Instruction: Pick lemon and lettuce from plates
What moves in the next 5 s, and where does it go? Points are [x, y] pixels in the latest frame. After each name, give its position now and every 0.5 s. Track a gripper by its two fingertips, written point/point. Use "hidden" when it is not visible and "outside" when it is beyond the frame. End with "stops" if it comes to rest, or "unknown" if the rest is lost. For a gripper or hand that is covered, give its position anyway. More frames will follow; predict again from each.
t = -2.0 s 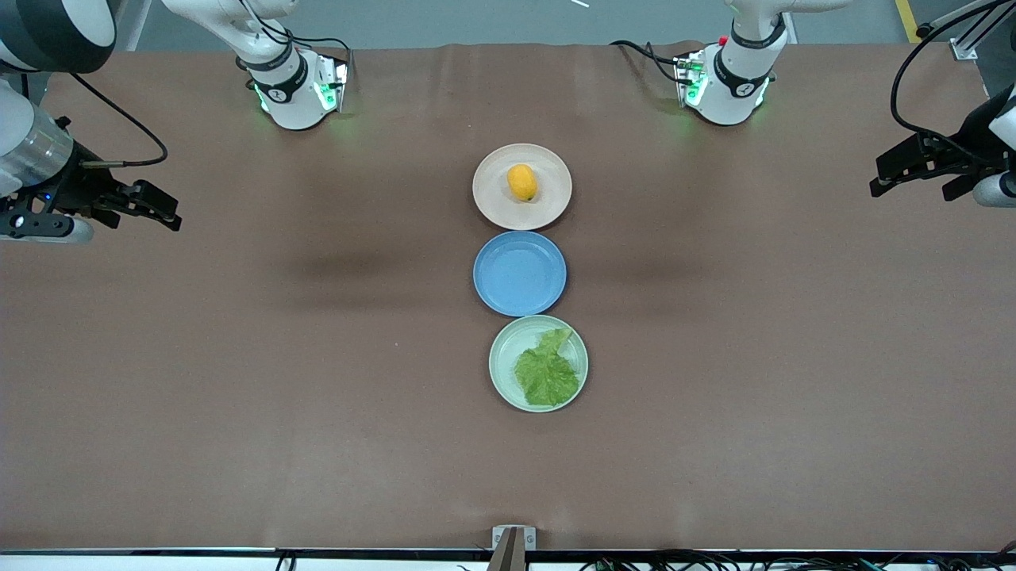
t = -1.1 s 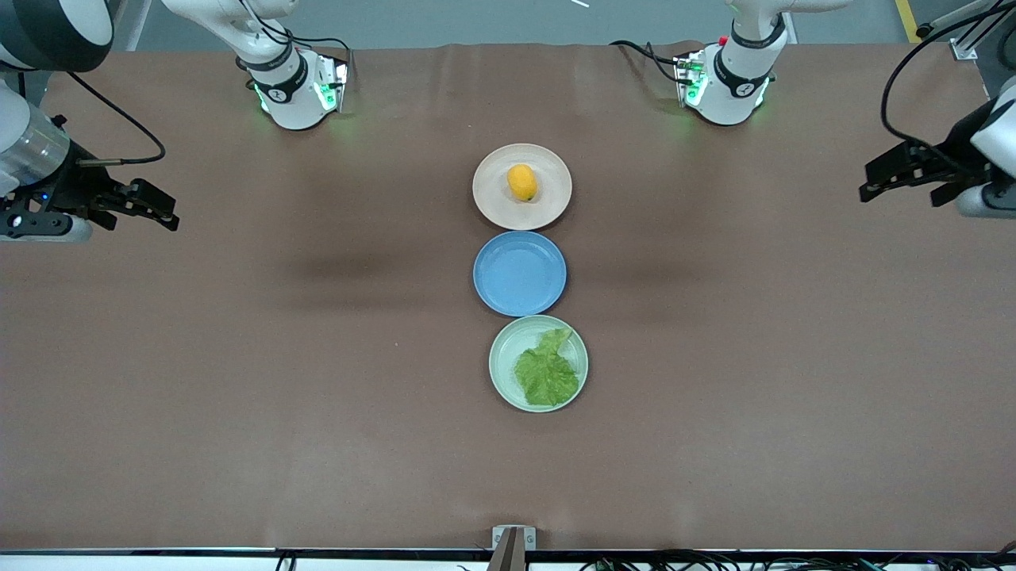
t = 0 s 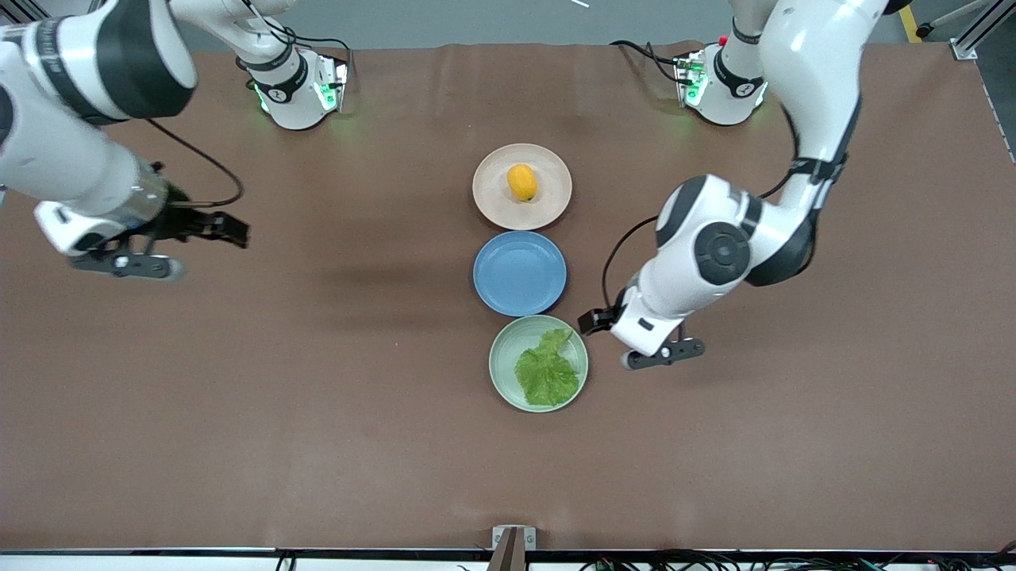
yellow lemon: [522, 182] [522, 182] [522, 182] [522, 182] [522, 182] [522, 182] [517, 186] [483, 207] [404, 246] [325, 285] [302, 296]
green lettuce leaf: [546, 370] [546, 370] [546, 370] [546, 371] [545, 372] [540, 375] [553, 375] [606, 363] [655, 335] [703, 307] [718, 302]
robot's left gripper: [587, 332]/[632, 323] [546, 366]/[583, 348] [540, 376]/[574, 356] [537, 380]/[564, 363] [543, 376]/[554, 369] [546, 377]/[547, 376] [542, 380]/[543, 380] [621, 360]/[622, 359] [699, 323]/[700, 323] [714, 304]/[715, 304] [727, 300]/[729, 300]
robot's right gripper: [190, 237]/[245, 242] [349, 215]/[399, 207] [466, 197]/[509, 186] [500, 183]/[538, 172] [504, 188]/[541, 176] [505, 193]/[541, 182] [512, 188]/[536, 182] [469, 207]/[496, 207] [353, 261]/[383, 265] [305, 289]/[333, 293] [290, 298]/[317, 300]

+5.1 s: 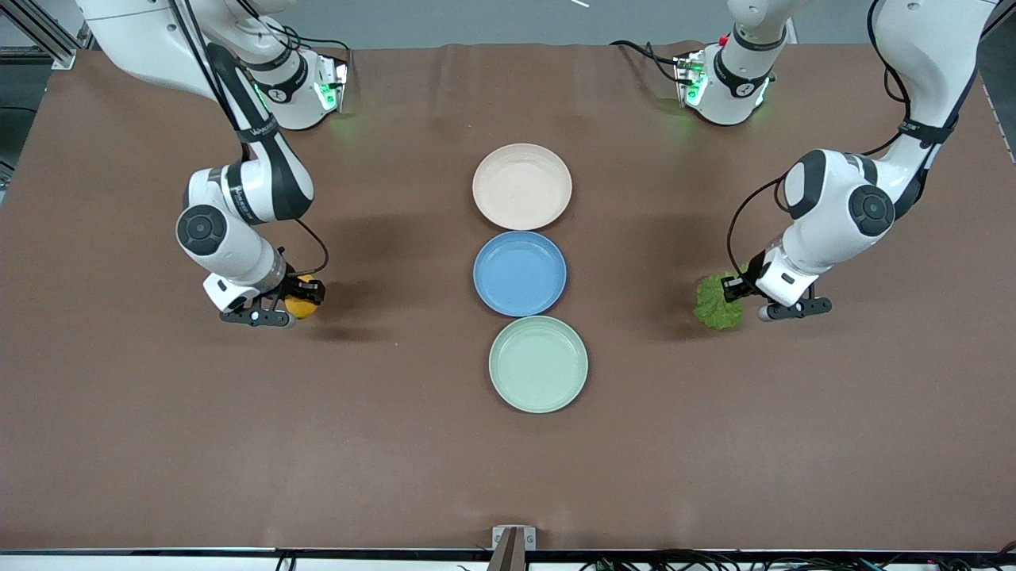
robot's left gripper: [727, 300]/[729, 299] [736, 299]/[741, 299] [741, 309]/[774, 310] [789, 304]/[842, 303] [898, 281]/[956, 278] [900, 277]/[958, 273] [902, 238]/[966, 234] [903, 221]/[967, 217] [905, 216]/[970, 212] [902, 203]/[969, 202] [892, 202]/[960, 202]
robot's right gripper: [289, 299]/[316, 301] [279, 300]/[305, 301] [280, 301]/[307, 300] [261, 300]/[303, 298] [211, 291]/[261, 289] [121, 291]/[178, 285] [86, 289]/[144, 286] [93, 270]/[150, 267] [113, 248]/[170, 243] [111, 236]/[169, 231] [105, 231]/[162, 226]

